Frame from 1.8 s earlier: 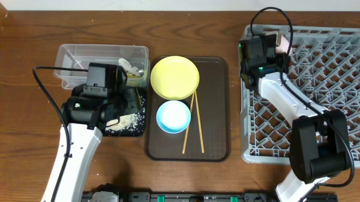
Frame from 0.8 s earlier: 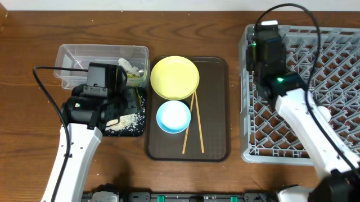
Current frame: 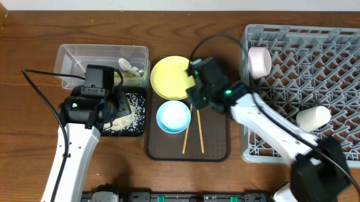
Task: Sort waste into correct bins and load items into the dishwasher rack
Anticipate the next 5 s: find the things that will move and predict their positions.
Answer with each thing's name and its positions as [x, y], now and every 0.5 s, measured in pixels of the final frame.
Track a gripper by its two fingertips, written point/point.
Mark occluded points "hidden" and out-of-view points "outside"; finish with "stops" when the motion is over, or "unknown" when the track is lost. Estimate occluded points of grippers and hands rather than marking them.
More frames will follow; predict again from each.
light blue bowl: [173, 117] [173, 117] [175, 118] [227, 92] [297, 55] [321, 43] [304, 49] [293, 52] [289, 54] stops
robot's right gripper: [188, 96]/[201, 90] [184, 114]/[190, 110] [188, 113]/[188, 113] [245, 52]/[245, 52] [342, 32]/[342, 32] [331, 45]/[331, 45] [309, 48]/[314, 47] [292, 57]/[301, 55] [261, 39]/[281, 37] [202, 93]/[215, 89] [196, 118]/[208, 115]

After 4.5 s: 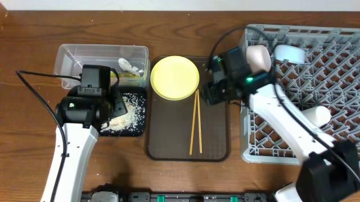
wooden chopstick: [199, 121] [199, 121] [201, 121] [206, 120] [238, 89] [257, 111] hidden hidden hidden hidden hidden
wooden chopstick: [193, 123] [193, 123] [193, 123] [193, 123] [193, 123] [193, 123] [193, 123] [193, 123] [193, 123] [198, 124] [215, 109]
robot's right gripper: [201, 96]/[214, 92] [196, 119]/[208, 115] [202, 124]/[207, 123] [209, 122]/[209, 122] [242, 94]/[242, 94] [257, 111]/[257, 111] [251, 109]/[261, 109] [226, 82]/[239, 80] [191, 113]/[203, 110] [193, 123]/[200, 122] [212, 117]/[212, 117]

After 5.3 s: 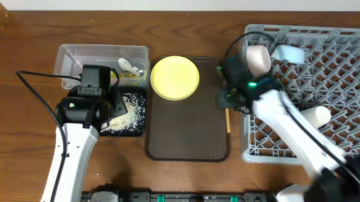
wooden chopstick: [226, 98] [252, 107] [254, 113] stops
yellow plate: [175, 78] [175, 78] [175, 78] [175, 78] [175, 78] [179, 80] [206, 74] [247, 73] [310, 80] [299, 89] [285, 86]
robot's right gripper: [229, 97]/[229, 97] [257, 102]/[258, 102] [252, 103]/[259, 103] [221, 69]/[234, 67] [196, 74]/[208, 72] [201, 83]/[205, 83] [221, 73]/[221, 73] [284, 65]/[284, 65] [339, 71]/[339, 71] [325, 73]/[327, 73] [292, 73]/[321, 72]

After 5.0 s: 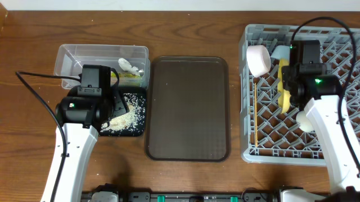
yellow plate: [286, 86] [278, 88] stops
robot's left gripper: [100, 112]/[120, 103] [103, 95]/[124, 88] [106, 123]/[130, 116] [100, 128]/[128, 123] [98, 130]/[126, 125] stops
robot's right gripper: [294, 74]/[322, 73] [279, 76]/[310, 77] [264, 99]/[293, 103] [271, 113]/[303, 118] [274, 124]/[307, 130] [272, 134]/[305, 141] [276, 133]/[309, 139] [275, 119]/[309, 120] [267, 114]/[297, 115] stops

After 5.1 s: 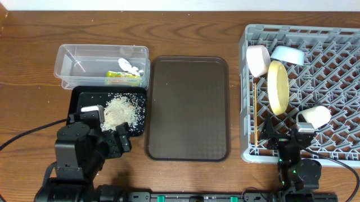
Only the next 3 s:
robot's left gripper: [98, 130]/[127, 125] [96, 134]/[124, 128] [103, 123]/[129, 120] [103, 116]/[130, 114] stops

